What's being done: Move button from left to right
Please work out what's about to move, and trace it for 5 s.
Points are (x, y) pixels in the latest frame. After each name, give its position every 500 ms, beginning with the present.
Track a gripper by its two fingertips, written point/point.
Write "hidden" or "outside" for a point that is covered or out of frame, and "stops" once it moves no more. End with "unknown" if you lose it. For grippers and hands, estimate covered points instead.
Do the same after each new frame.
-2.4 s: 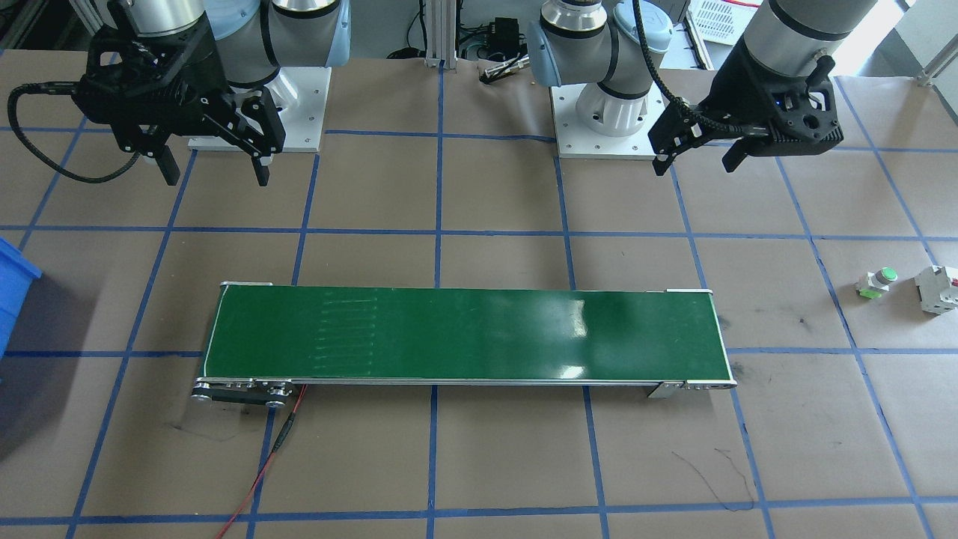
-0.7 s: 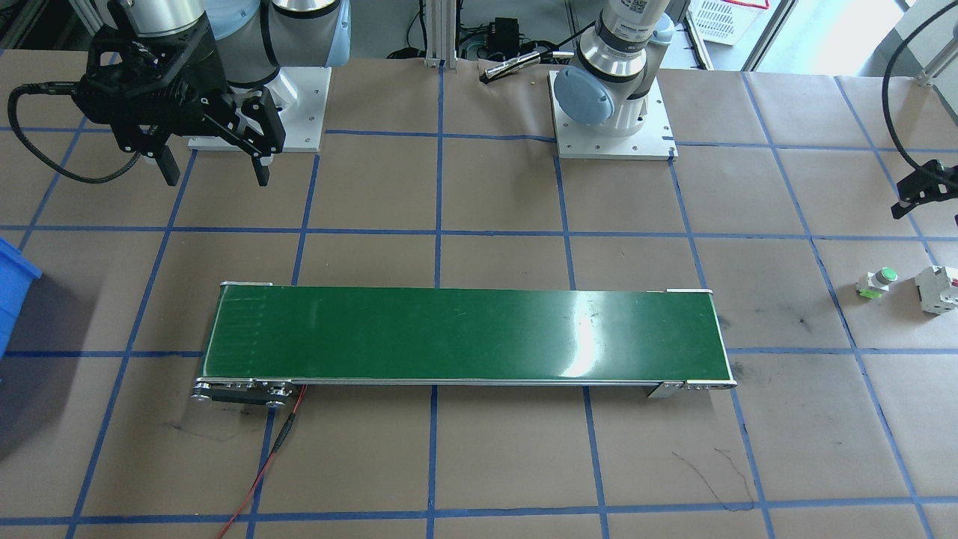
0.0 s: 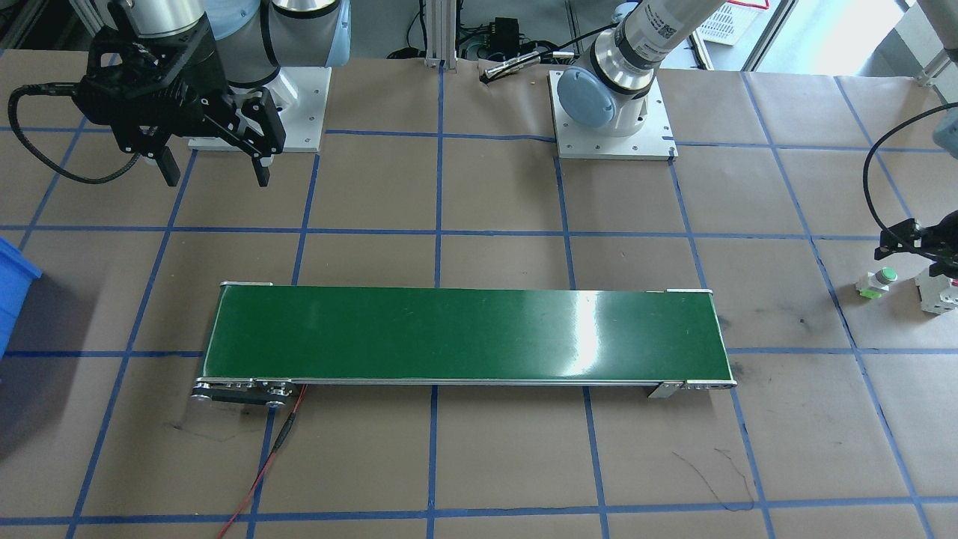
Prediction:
green push button: (876, 283) (876, 283) (876, 283) (879, 282) (886, 280) (892, 279) (849, 281) (792, 284) (744, 292) (716, 312) (690, 325)
right gripper: (877, 258)/(933, 273) (868, 269)/(920, 289) (859, 273)/(908, 297) (859, 272)/(904, 295) (868, 271)/(907, 289) (877, 270)/(910, 283) (832, 272)/(866, 282) (773, 275)/(810, 283) (725, 283)/(762, 290) (701, 303)/(734, 315) (680, 309)/(714, 324)

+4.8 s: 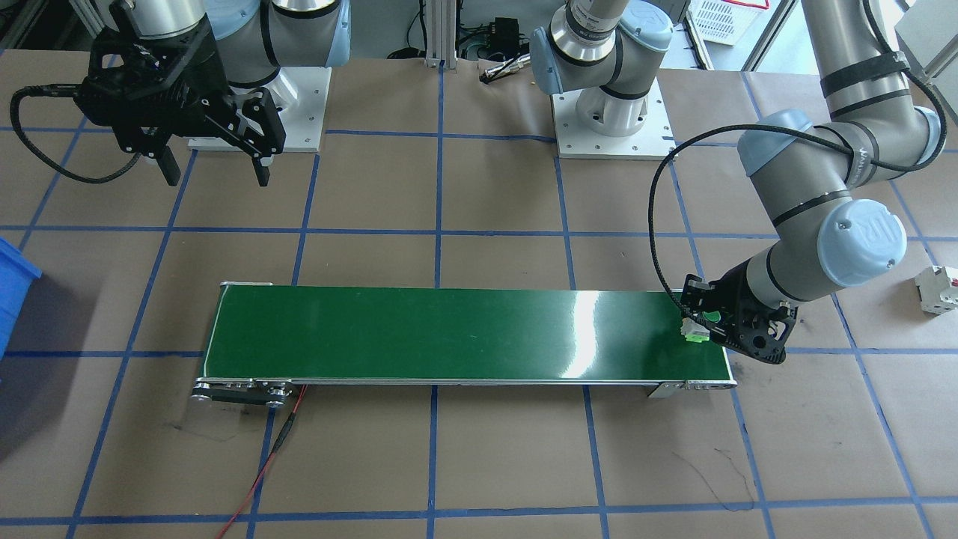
green push button: (698, 325) (675, 324) (652, 324) (623, 323) (588, 323) (552, 322) (514, 322) (477, 322) (440, 322) (407, 321) (379, 320)
left gripper: (172, 184)/(263, 184) (172, 184)/(263, 184) (172, 184)/(263, 184) (178, 202)/(267, 202) (197, 237)/(283, 237) (240, 278)/(319, 277) (276, 308)/(350, 307) (299, 313)/(371, 311) (322, 318)/(391, 315) (340, 324)/(396, 320) (354, 329)/(394, 325)
right gripper: (686, 316)/(716, 331) (667, 294)/(709, 308) (648, 271)/(703, 285) (637, 252)/(700, 258) (638, 240)/(703, 236) (650, 238)/(716, 232) (659, 236)/(727, 229) (662, 236)/(730, 228) (664, 235)/(733, 228) stops

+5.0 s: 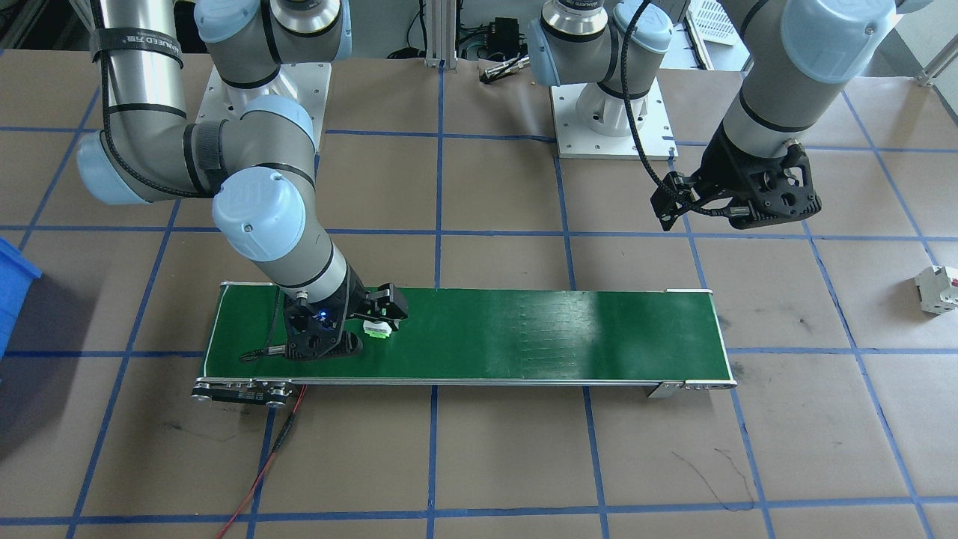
green push button: (379, 320) hidden hidden hidden (15, 319) hidden hidden hidden hidden hidden hidden
left gripper: (356, 329)/(397, 325) (319, 329)/(357, 324) (279, 329)/(316, 323) (118, 328)/(156, 325) (2, 328)/(40, 326) outside outside outside outside outside (99, 198)/(193, 190)
right gripper: (666, 229)/(735, 223) (667, 229)/(736, 223) (668, 229)/(737, 223) (668, 225)/(737, 218) (670, 220)/(739, 213) (673, 215)/(742, 208) stops

